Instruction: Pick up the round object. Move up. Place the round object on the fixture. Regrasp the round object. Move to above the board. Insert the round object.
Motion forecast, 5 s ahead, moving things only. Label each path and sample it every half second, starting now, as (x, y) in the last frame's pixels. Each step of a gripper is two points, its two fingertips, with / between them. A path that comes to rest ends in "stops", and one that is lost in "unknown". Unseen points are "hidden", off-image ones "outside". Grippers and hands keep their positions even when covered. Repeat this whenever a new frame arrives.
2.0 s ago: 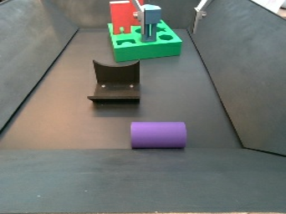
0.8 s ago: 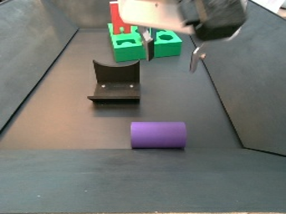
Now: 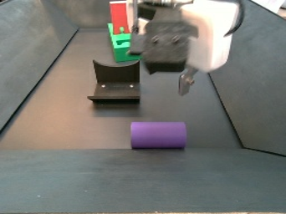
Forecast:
purple cylinder: (159, 135) (159, 135) (159, 135) (159, 134) (158, 125) (156, 120) (153, 114) (152, 109) (152, 90) (151, 68) (148, 40)
gripper: (153, 74)/(180, 92) (155, 86)/(176, 107) (156, 103)/(173, 130) (165, 116)/(174, 144) (159, 116)/(165, 143) (160, 120)/(163, 132) (157, 116)/(160, 128) (156, 111)/(160, 122) (157, 95)/(161, 106) (159, 72)/(163, 83) (158, 46)/(164, 55)

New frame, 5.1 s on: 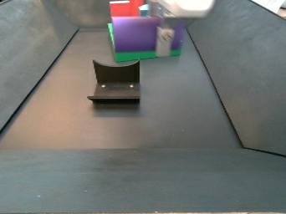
purple cylinder: (148, 34) (125, 17) (112, 8) (111, 15) (111, 21) (113, 24) (115, 26) (116, 58) (114, 74) stops
gripper: (152, 41)/(158, 50) (128, 22)/(137, 28) (113, 14)/(125, 18) (107, 17)/(123, 21) (104, 20)/(121, 23) (105, 19)/(123, 20) (107, 23)/(124, 23) (108, 53)/(123, 53) (108, 71)/(122, 71) (102, 71)/(128, 71) (95, 54)/(129, 54)

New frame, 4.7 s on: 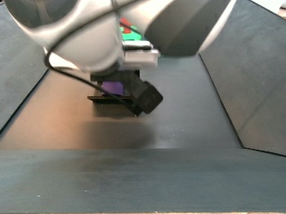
gripper: (98, 68)/(130, 68) (94, 45)/(128, 45) (91, 20)/(128, 20) (94, 6)/(131, 4) (94, 9)/(131, 5) (94, 10)/(131, 6) (94, 9)/(133, 5) (93, 6)/(134, 4) (96, 19)/(135, 15) (100, 47)/(136, 44) (102, 69)/(135, 66)

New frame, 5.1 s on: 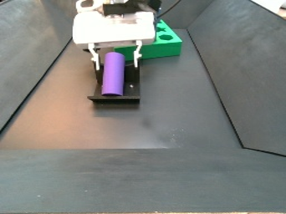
purple cylinder: (114, 74) (114, 74) (113, 66) (101, 34) (88, 5) hidden hidden hidden hidden hidden hidden
gripper: (102, 71)/(134, 69) (101, 73)/(133, 70) (106, 62)/(121, 62) (93, 30)/(111, 31) outside outside outside outside outside outside outside

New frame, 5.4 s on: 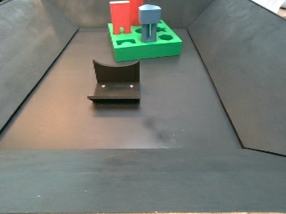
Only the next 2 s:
purple cylinder: hidden hidden (145, 6) (144, 13) (141, 19)
gripper: outside outside outside (138, 10)/(148, 10) (136, 11)/(146, 11)

